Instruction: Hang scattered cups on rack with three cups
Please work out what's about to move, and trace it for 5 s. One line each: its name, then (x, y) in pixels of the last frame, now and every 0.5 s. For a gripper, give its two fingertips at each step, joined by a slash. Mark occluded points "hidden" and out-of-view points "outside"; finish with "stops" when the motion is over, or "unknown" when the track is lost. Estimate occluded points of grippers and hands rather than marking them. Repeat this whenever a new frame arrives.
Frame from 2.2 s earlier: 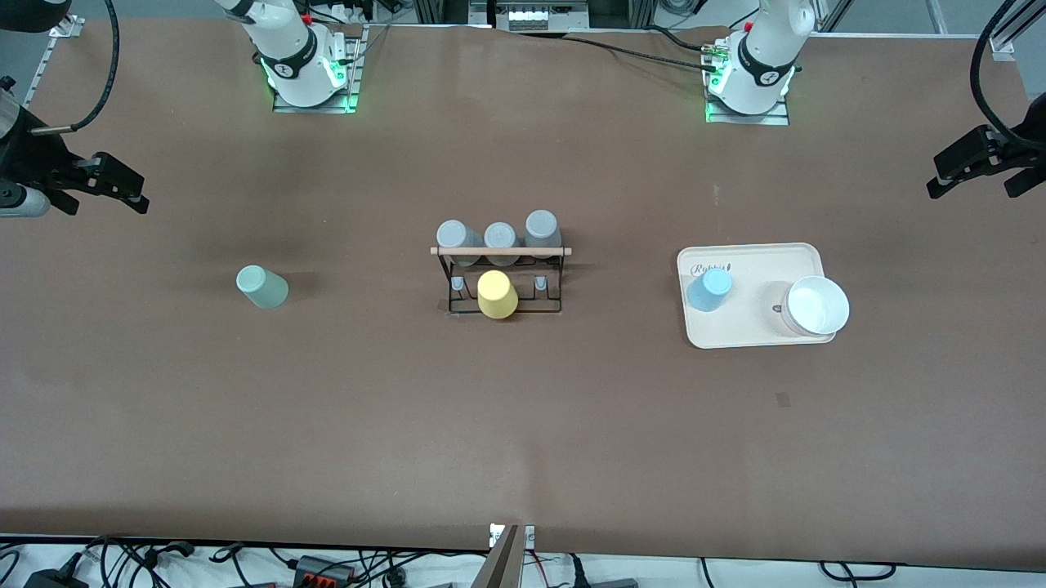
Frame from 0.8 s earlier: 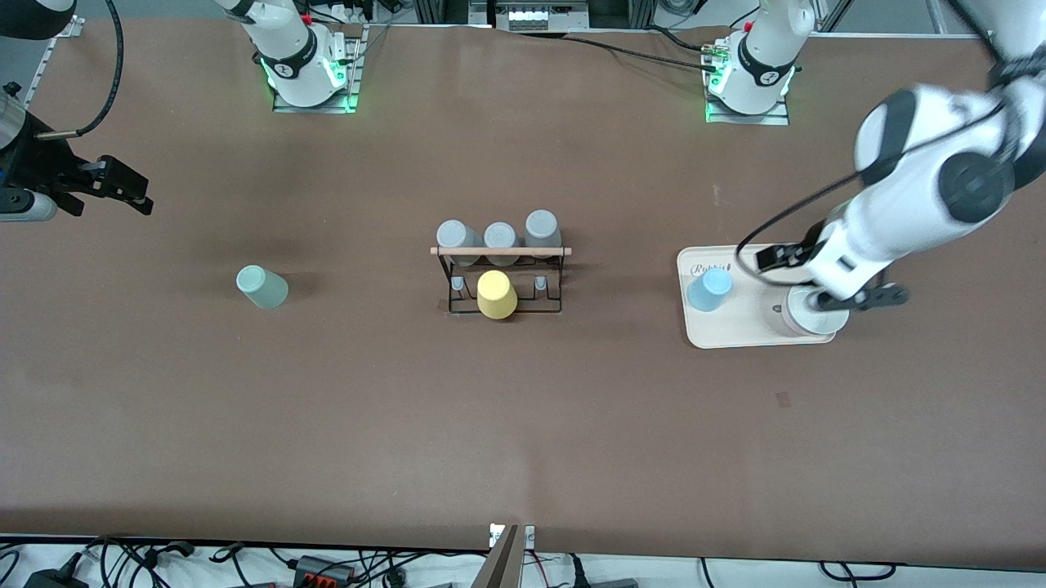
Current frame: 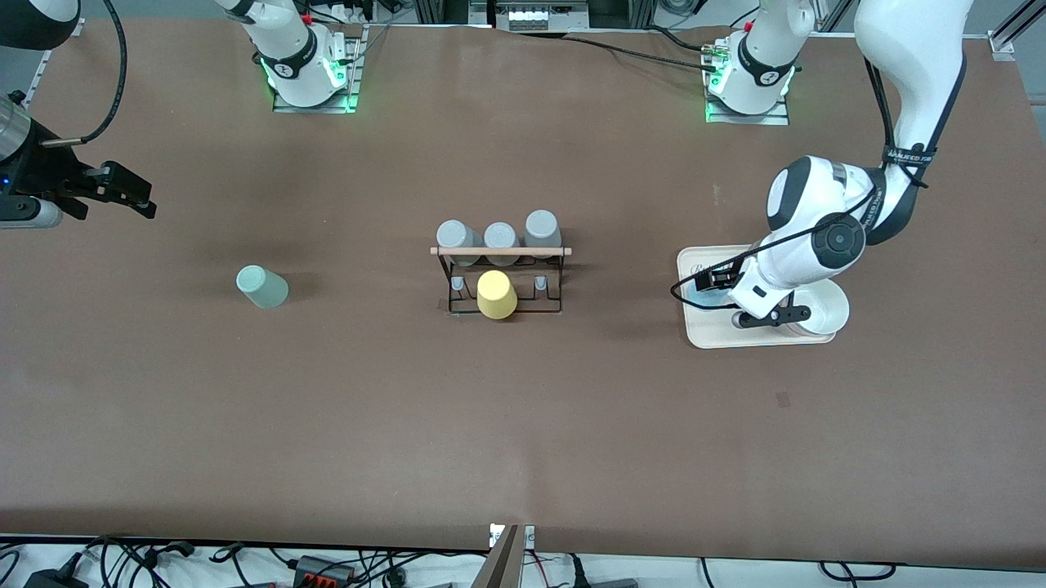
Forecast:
blue cup: (709, 289) (709, 289) (696, 295) (683, 301) (642, 300) (569, 293) hidden hidden hidden hidden (541, 289)
robot's left gripper: (703, 287)/(746, 282) (696, 287)/(732, 282) (701, 288)/(730, 284) (704, 303)/(735, 294) (627, 289)/(657, 274) (558, 290)/(586, 271) (528, 284)/(555, 265) (529, 288)/(556, 270) (529, 289)/(555, 271) (528, 289)/(555, 271) (551, 304)/(584, 279)

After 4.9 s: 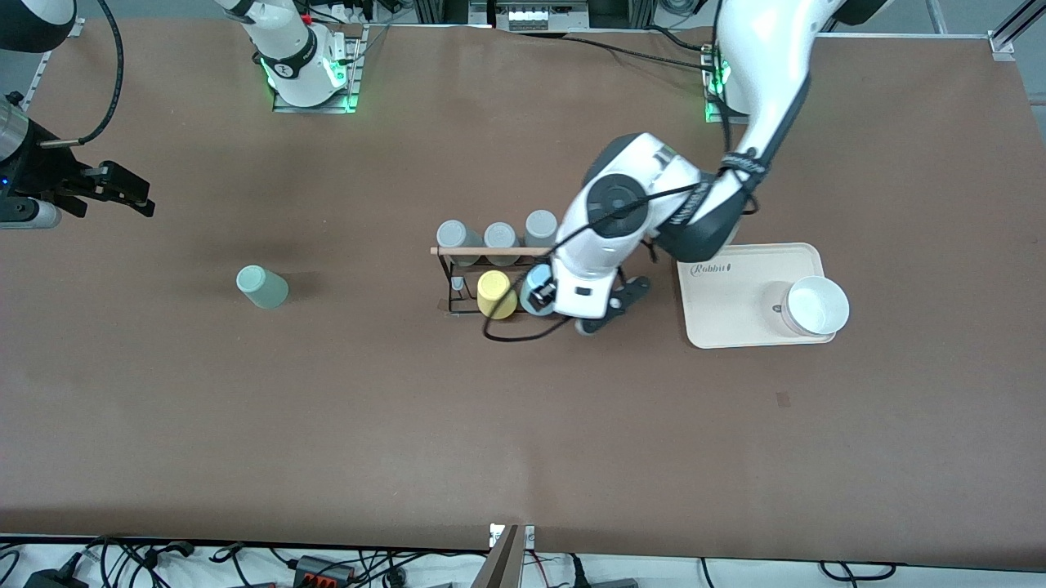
mint green cup: (261, 286) (261, 286) (261, 286) (261, 286) (261, 286) (261, 286) (261, 286) (261, 287) (259, 293) (313, 293) (395, 290)
robot's left gripper: (543, 302)/(575, 278) (663, 314)/(700, 287) (775, 289)/(821, 267) (851, 253)/(910, 242) (907, 191)/(976, 187) (922, 177)/(993, 176) (921, 167)/(993, 166) (930, 172)/(1004, 170) stops
robot's right gripper: (87, 211)/(149, 211) (102, 221)/(161, 220) (139, 246)/(194, 244) (172, 278)/(223, 276) (210, 284)/(255, 282) (225, 283)/(268, 282) (231, 284)/(273, 282) (241, 284)/(271, 283) (230, 288)/(262, 286) (286, 289)/(323, 283) (379, 272)/(416, 274)

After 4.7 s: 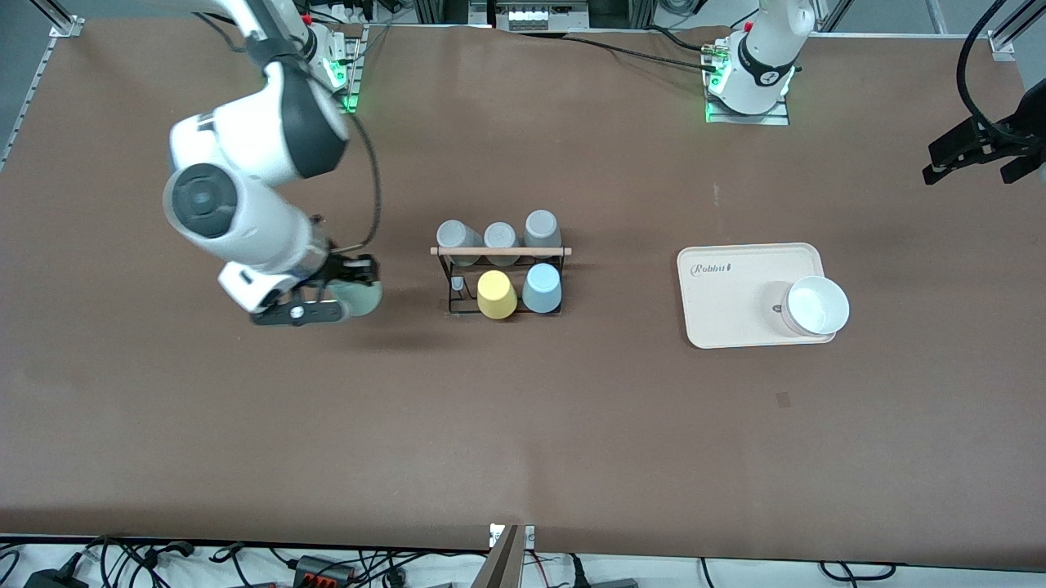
mint green cup: (355, 292) (430, 288) (449, 289) (455, 288) stops
robot's right gripper: (329, 283)/(366, 281) (408, 272)/(445, 276) (425, 275)/(460, 279) (437, 271)/(471, 277) (437, 275)/(471, 281) (417, 282)/(466, 293) (321, 297)/(373, 315) (163, 305)/(221, 313) (50, 284)/(117, 286) (55, 275)/(122, 275) (74, 236)/(138, 235)

